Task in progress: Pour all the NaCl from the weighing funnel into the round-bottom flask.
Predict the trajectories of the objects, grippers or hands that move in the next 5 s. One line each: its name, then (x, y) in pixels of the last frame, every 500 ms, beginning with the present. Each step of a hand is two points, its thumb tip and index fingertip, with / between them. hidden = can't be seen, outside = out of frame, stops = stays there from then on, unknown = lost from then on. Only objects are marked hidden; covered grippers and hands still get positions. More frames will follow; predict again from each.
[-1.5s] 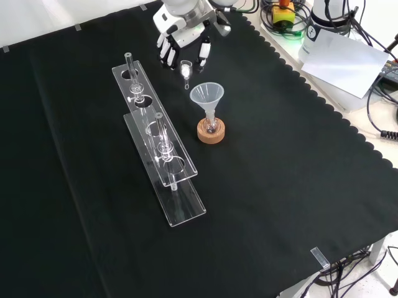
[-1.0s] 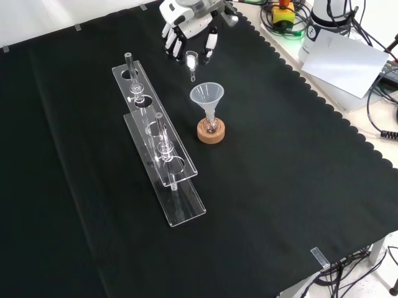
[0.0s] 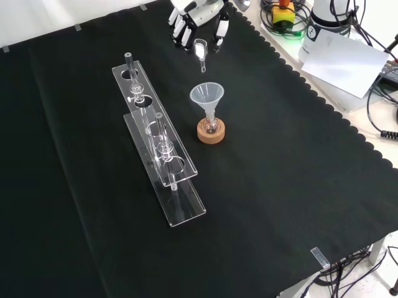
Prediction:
glass weighing funnel: (201, 52) (202, 56) (204, 60) (205, 63) stops
five-fingered robot hand: (215, 50)/(188, 49) (216, 53)/(190, 53) (218, 57)/(191, 58) (219, 60)/(192, 61) stops

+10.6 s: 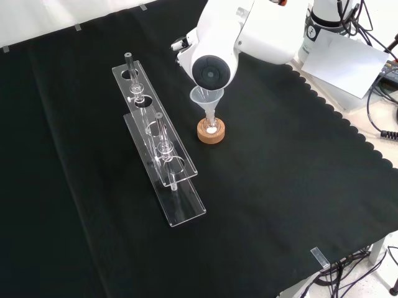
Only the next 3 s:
glass weighing funnel: (205, 72) (204, 72) (203, 70) (202, 69) (201, 69) (198, 66) (194, 63)
five-fingered robot hand: (216, 62)/(194, 69) (215, 62)/(193, 69) (215, 62)/(192, 68) (214, 62)/(190, 68) (214, 62)/(188, 67) (211, 61)/(185, 65) (208, 60)/(181, 62)

